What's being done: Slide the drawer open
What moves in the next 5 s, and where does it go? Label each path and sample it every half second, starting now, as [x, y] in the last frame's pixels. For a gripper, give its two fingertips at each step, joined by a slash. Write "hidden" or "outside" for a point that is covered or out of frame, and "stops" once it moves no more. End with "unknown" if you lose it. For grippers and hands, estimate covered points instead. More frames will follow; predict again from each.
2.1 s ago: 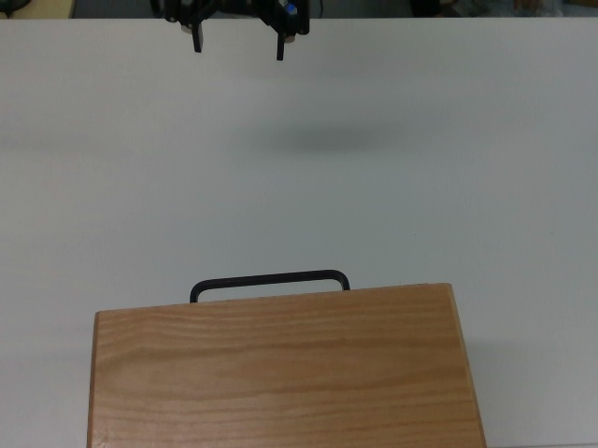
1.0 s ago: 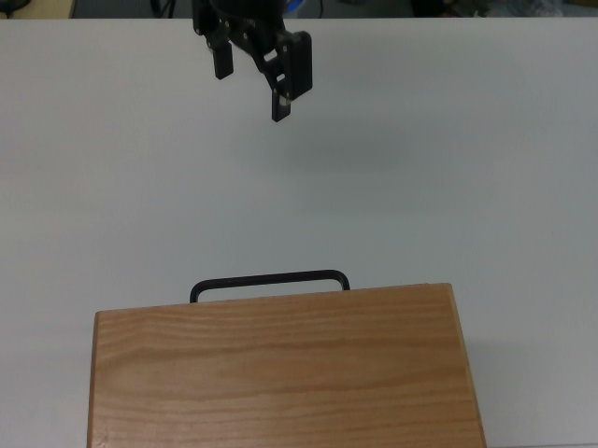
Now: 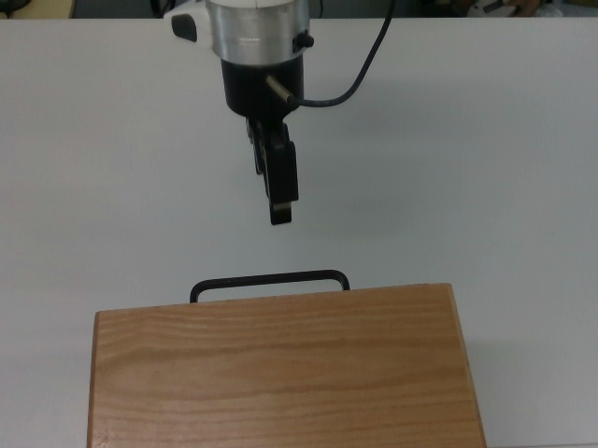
wooden drawer with black handle: [283, 407] [283, 407] [283, 407] [282, 397] [278, 352] [275, 293] [272, 252] [271, 220] [272, 200] [270, 199] [271, 204]
gripper: [261, 173]/[274, 218] [252, 225]/[266, 267] [244, 270]/[254, 301] [251, 280]/[254, 290] [248, 241]/[252, 250] [246, 184]/[249, 192] [245, 146]/[249, 153] [245, 115]/[248, 122] [250, 99]/[254, 106] [248, 82]/[260, 104] [240, 61]/[269, 96]

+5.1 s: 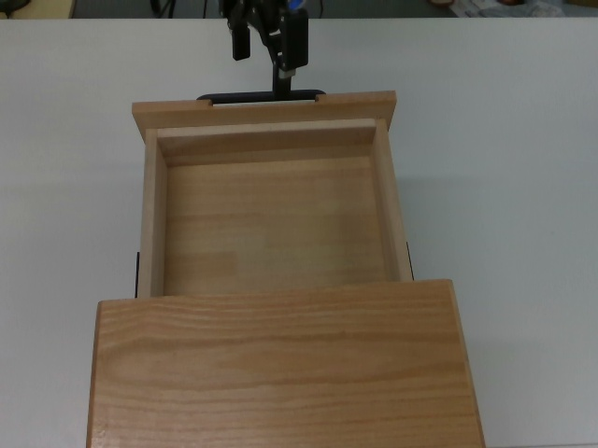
gripper: [239, 59]/[275, 92] [229, 21]/[295, 32] [223, 3]/[293, 2] [223, 6]/[293, 5] outside outside outside outside outside stops

